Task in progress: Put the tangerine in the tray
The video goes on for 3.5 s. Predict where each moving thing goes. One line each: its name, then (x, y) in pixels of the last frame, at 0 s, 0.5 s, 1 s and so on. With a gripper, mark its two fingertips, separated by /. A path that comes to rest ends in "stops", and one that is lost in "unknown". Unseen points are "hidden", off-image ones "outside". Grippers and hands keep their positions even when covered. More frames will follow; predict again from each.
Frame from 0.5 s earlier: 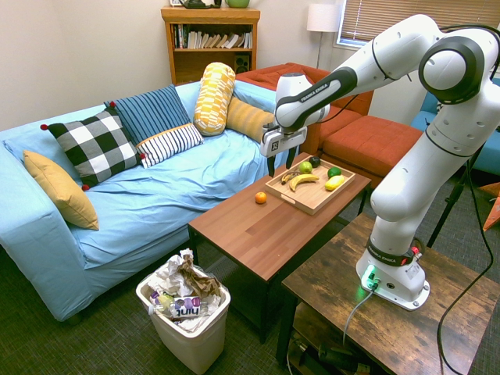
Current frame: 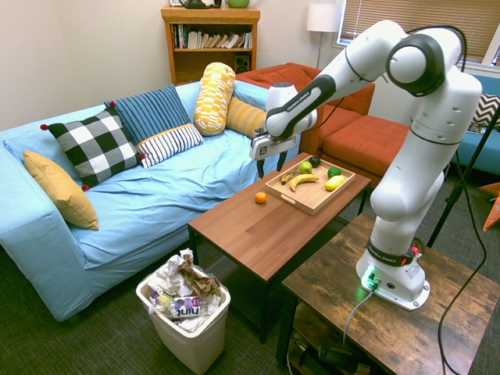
small orange tangerine: (261, 198) (261, 198) (261, 198) (261, 198) (261, 198) (263, 191) (286, 179) (305, 190)
robot gripper: (261, 178)/(278, 171) (255, 186)/(272, 179) (249, 193)/(266, 187) (251, 201)/(268, 195) (253, 203)/(267, 198) (258, 195)/(268, 191) (281, 182)/(291, 179) (300, 194)/(310, 190)

